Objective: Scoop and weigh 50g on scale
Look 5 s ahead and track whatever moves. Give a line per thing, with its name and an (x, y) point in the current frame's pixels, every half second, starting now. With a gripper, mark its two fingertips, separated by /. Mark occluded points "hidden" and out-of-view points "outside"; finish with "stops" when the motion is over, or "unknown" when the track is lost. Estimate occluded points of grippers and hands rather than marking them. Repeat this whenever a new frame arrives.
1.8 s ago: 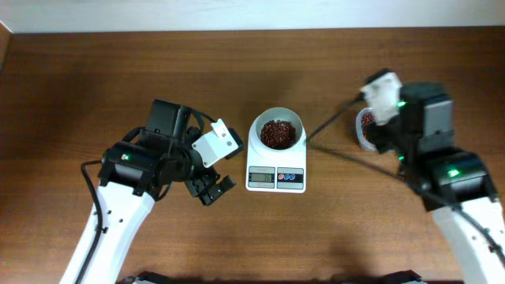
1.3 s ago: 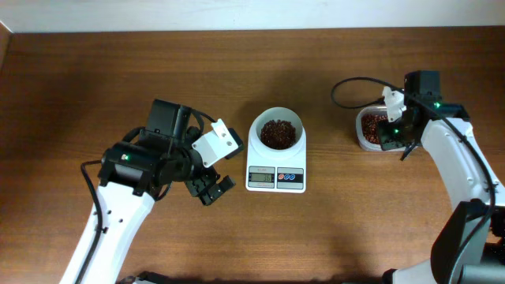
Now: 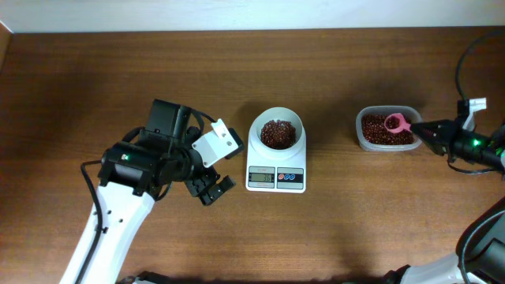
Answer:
pink measuring scoop: (409, 125) (335, 118) (312, 118) (295, 118) (297, 120) (294, 121) (310, 114) hidden hidden (388, 130) (406, 128)
robot's right gripper: (411, 126)/(411, 126) (337, 117)/(337, 117) (305, 119)/(305, 119) (297, 114)/(297, 114) (299, 120)/(300, 120) (299, 120)/(299, 120) (292, 117)/(292, 117) (398, 117)/(399, 117) (403, 122)/(403, 122) (384, 129)/(384, 129) (407, 128)/(407, 128)

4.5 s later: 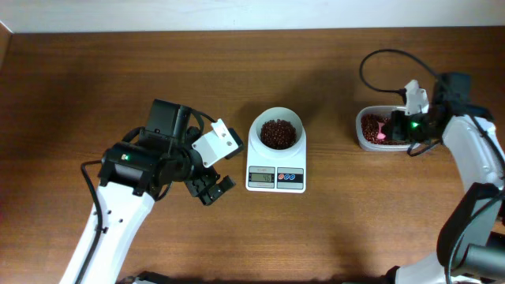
pink measuring scoop: (388, 130) (406, 128) (407, 121) (371, 117) (336, 116) (310, 118) (300, 118) (299, 117) (298, 116) (328, 116) (365, 115)
robot's right gripper: (384, 129)/(384, 129) (407, 128)/(407, 128) (409, 121)/(409, 121) (386, 113)/(386, 114) (321, 118)/(321, 118) (302, 117)/(302, 117) (300, 114)/(301, 114) (304, 113)/(304, 113) (301, 114)/(302, 114) (314, 109)/(314, 108) (397, 113)/(397, 113)

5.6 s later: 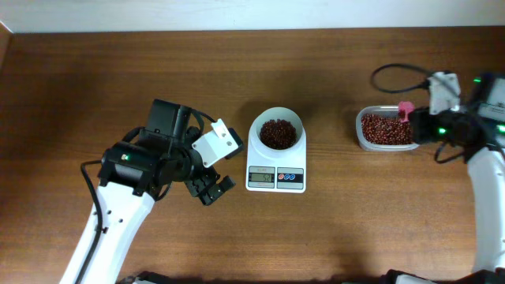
pink measuring scoop: (410, 114) hidden hidden (286, 125) (285, 129) (281, 134) (286, 131) (303, 123) (342, 118) hidden hidden
robot's right gripper: (410, 116)/(411, 116) (405, 108)/(405, 108) (310, 116)/(311, 116) (289, 124)/(290, 124) (292, 128)/(292, 127) (284, 136)/(284, 136) (282, 134)/(282, 133) (302, 118)/(302, 118) (365, 116)/(365, 116) (406, 120)/(407, 119) (449, 117)/(449, 117)

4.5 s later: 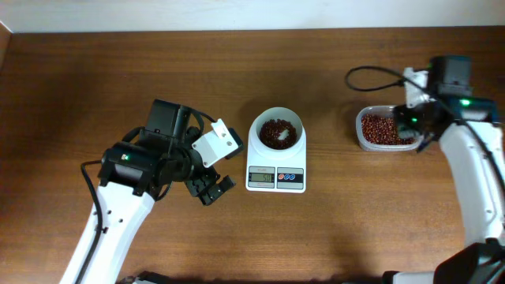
pink measuring scoop: hidden hidden (395, 188) (382, 191) (376, 191) (383, 188) (395, 183) (401, 179) (391, 181) (393, 181) (401, 181)
robot's right gripper: (406, 120)/(407, 119) (449, 117)/(449, 117) (391, 188)/(392, 188) (376, 190)/(376, 190) (376, 190)/(376, 190) (387, 178)/(388, 178) (403, 181)/(404, 182) (402, 180)/(402, 181) (393, 183)/(394, 187) (393, 179)/(402, 198) (413, 172)/(433, 199)

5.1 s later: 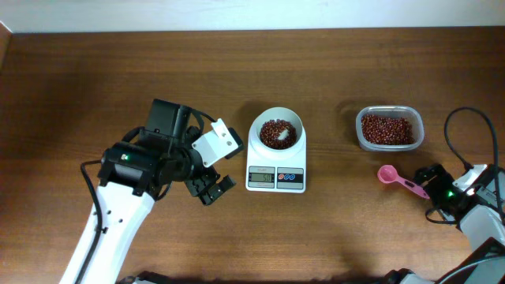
robot's right gripper: (419, 173)/(440, 201) (424, 170)/(446, 198) (406, 161)/(426, 180) (370, 165)/(394, 173) (329, 173)/(354, 166) (330, 166)/(356, 163) (339, 167)/(370, 161) (341, 184)/(373, 174) (346, 185)/(381, 167) (358, 170)/(397, 161) (353, 175)/(389, 169)

